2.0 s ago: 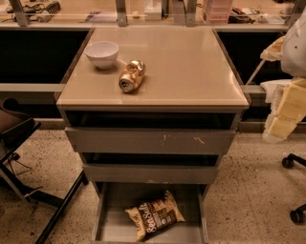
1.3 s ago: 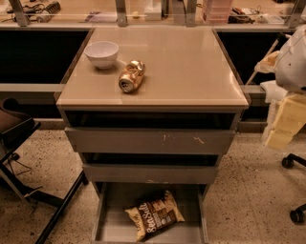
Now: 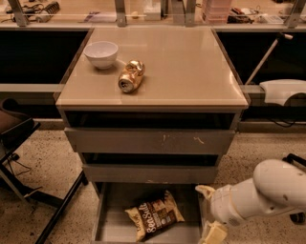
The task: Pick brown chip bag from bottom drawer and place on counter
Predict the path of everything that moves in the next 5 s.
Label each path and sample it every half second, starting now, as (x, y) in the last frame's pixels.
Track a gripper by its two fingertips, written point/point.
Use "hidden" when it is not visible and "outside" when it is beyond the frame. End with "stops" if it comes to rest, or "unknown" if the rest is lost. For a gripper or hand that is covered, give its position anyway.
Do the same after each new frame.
white gripper with yellow fingers: (202, 242)/(196, 188) (186, 242)/(188, 197) (180, 240)/(190, 196) (173, 229)/(195, 188) (170, 219)/(198, 183) (163, 221)/(193, 187) (145, 228)/(175, 199) (138, 233)/(169, 211) (137, 231)/(169, 213) (142, 221)/(175, 210) (147, 214)/(183, 207)

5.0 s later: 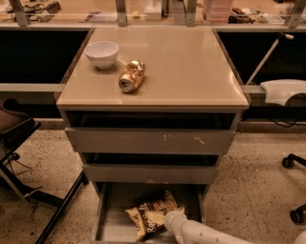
brown chip bag: (154, 215) (154, 215) (154, 215) (154, 216) (154, 215) (156, 211) (159, 203) (164, 197) (166, 199) (189, 210) (219, 222)
white gripper with yellow fingers: (147, 214)/(183, 207) (140, 217)/(176, 209) (134, 219)/(166, 210) (136, 219)/(159, 212) (140, 217)/(153, 213) (145, 214)/(152, 211) (149, 206)/(154, 203) (157, 197)/(162, 195) (160, 199)/(165, 197) (183, 211)/(187, 208) (213, 224)/(217, 221)

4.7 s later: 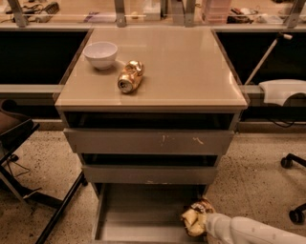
brown chip bag: (198, 216) (229, 225) (240, 226) (233, 226) (214, 227) (202, 229) (198, 219) (193, 196) (192, 157) (191, 150) (191, 142)
white gripper with yellow fingers: (192, 217)/(196, 214) (223, 228)/(227, 225) (233, 230)/(238, 227) (227, 230)/(231, 226) (209, 232)/(212, 229) (197, 234)/(200, 230) (193, 222)/(196, 219) (189, 198)/(191, 194) (188, 158)/(190, 154) (187, 150)/(190, 146) (187, 142)/(189, 138)

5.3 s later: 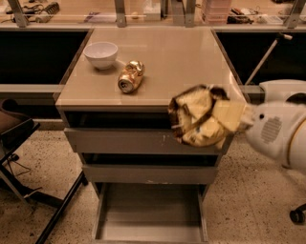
brown chip bag: (201, 116) (203, 60) (192, 34) (192, 27) (192, 19) (207, 18) (210, 18) (213, 17) (217, 15) (205, 27) (195, 33)
white gripper with yellow fingers: (196, 114)/(198, 109) (198, 53)/(201, 47) (187, 20)/(190, 14) (188, 12)/(191, 7) (188, 5)/(191, 0) (202, 4)/(205, 0) (206, 4)/(209, 0) (209, 4)/(212, 0) (212, 4)/(215, 0) (201, 17)/(203, 12) (191, 23)/(194, 20)

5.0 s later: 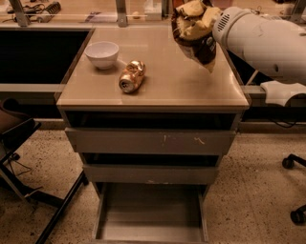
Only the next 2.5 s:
brown chip bag: (195, 33) (201, 50) (204, 60) (203, 60) stops
white gripper with yellow fingers: (191, 23)/(194, 20) (197, 43)/(199, 39) (199, 59)/(202, 55) (198, 56)/(203, 58) (196, 52)/(205, 61) (195, 50)/(206, 63)

